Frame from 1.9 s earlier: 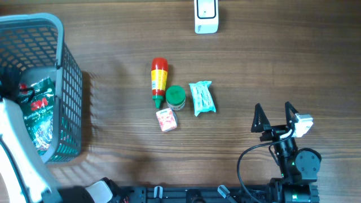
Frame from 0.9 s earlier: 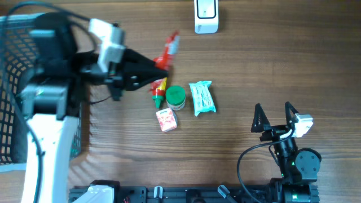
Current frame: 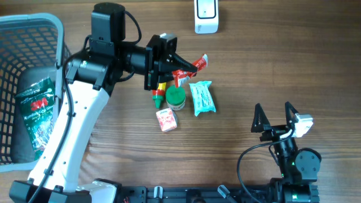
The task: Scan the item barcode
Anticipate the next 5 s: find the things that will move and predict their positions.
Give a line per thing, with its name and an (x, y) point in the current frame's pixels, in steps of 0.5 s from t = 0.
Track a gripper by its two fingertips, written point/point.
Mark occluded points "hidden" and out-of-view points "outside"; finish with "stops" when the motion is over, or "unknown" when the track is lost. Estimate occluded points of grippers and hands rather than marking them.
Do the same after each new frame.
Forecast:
red coffee stick sachet: (190, 70) (207, 57) (225, 44) (227, 78) stops
green 3M gloves packet: (39, 117) (39, 117) (39, 117) (39, 117) (39, 117) (39, 117) (41, 114) (42, 111) (40, 104) (18, 56) (152, 35)
robot's left gripper: (195, 72)/(196, 71) (198, 57)/(198, 57) (228, 49)/(228, 49) (223, 73)/(242, 69) (82, 29)/(119, 13) outside (13, 137)/(41, 118) (31, 127)/(55, 111) (44, 112)/(45, 112) outside (146, 13)/(147, 14)

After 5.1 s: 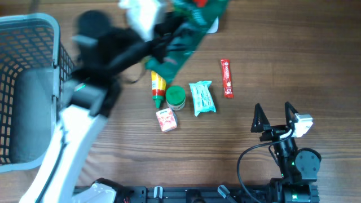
green 3M gloves packet: (187, 33) (258, 56) (264, 75) (268, 85) stops
robot's left gripper: (185, 16)/(186, 17) (262, 59)/(262, 59) (257, 70)/(264, 70) (229, 60)/(242, 64) (147, 87)/(178, 102) (119, 127)/(150, 143) (121, 127)/(152, 143) stops
robot's right gripper: (258, 104)/(286, 103) (258, 104)/(286, 103) (258, 104)/(286, 103) (259, 104)/(286, 103) (258, 104)/(286, 103) (258, 104)/(286, 103) (258, 104)/(286, 103) (258, 104)/(286, 103) (258, 104)/(286, 103) (249, 105)/(272, 98) (224, 84)/(242, 86)

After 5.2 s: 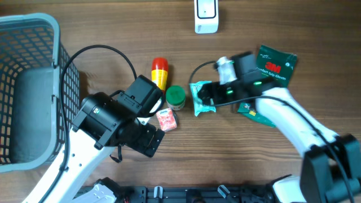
teal wipes pack: (202, 98) (207, 100) (204, 106) (197, 104) (195, 99) (196, 98) (196, 97) (196, 97) (207, 66) (204, 67) (207, 74)
robot's right gripper: (199, 95)/(220, 91) (206, 94)/(210, 94) (213, 96)/(214, 96) (193, 107)/(194, 108) (198, 99)/(198, 100) (198, 99)/(198, 100) (198, 97)/(198, 98) (198, 97)/(198, 98) (210, 67)/(210, 68) (204, 70)/(203, 69) (209, 73)/(209, 72)

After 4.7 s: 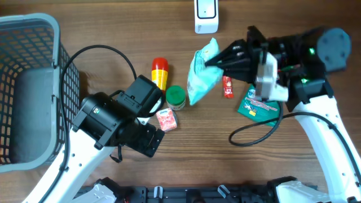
green 3M gloves packet: (268, 85) (268, 85) (268, 85) (268, 85) (268, 85) (268, 85) (268, 85) (268, 85) (268, 85) (252, 88) (215, 67)
teal wipes pack: (204, 72) (208, 75) (209, 39) (213, 24) (219, 18) (358, 55) hidden hidden hidden hidden hidden
robot's right gripper: (206, 69)/(206, 68) (210, 75)/(210, 74) (204, 53)/(204, 52) (213, 24)/(214, 24) (220, 18)/(221, 18) outside outside (248, 55)/(273, 64) (247, 79)/(268, 85) (248, 86)/(248, 86) (215, 69)/(215, 69)

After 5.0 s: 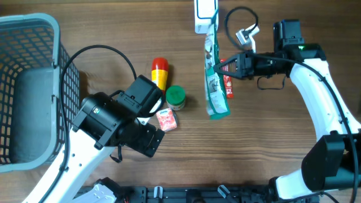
green 3M gloves packet: (215, 67) (222, 70) (241, 69) (260, 69) (252, 85) (223, 101) (189, 93) (174, 84) (161, 67) (156, 58) (157, 57)
robot's left gripper: (122, 127)/(152, 143) (122, 127)/(152, 143) (122, 127)/(152, 143) (122, 126)/(152, 143) (165, 42)/(196, 58) (134, 40)/(151, 50) (152, 48)/(151, 69) (165, 58)/(163, 70) (152, 54)/(152, 54) (145, 35)/(145, 35) (145, 34)/(145, 34)
robot's right gripper: (215, 69)/(215, 69) (224, 80)/(224, 80) (263, 69)/(263, 69) (268, 61)/(268, 62) (261, 83)/(261, 83) (223, 124)/(223, 123) (206, 125)/(206, 124) (186, 107)/(185, 107) (190, 109)/(183, 84) (175, 95)/(175, 78) (171, 85)/(170, 72)

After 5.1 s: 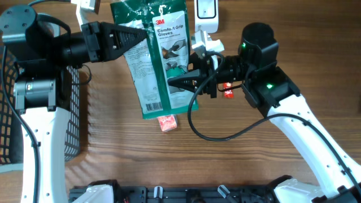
green 3M gloves packet: (157, 57) (179, 61) (192, 48) (205, 36) (217, 24) hidden hidden hidden (354, 81) stops
robot's left gripper: (145, 34)/(145, 34) (141, 72)/(151, 65) (101, 123)/(132, 115) (105, 128)/(135, 121) stops
robot's right gripper: (169, 81)/(168, 74) (186, 84)/(186, 83) (214, 118)/(214, 118) (221, 89)/(222, 88) (217, 16)/(217, 16) (205, 7)/(206, 7) outside outside outside (232, 48)/(259, 51) (219, 70)/(230, 68)

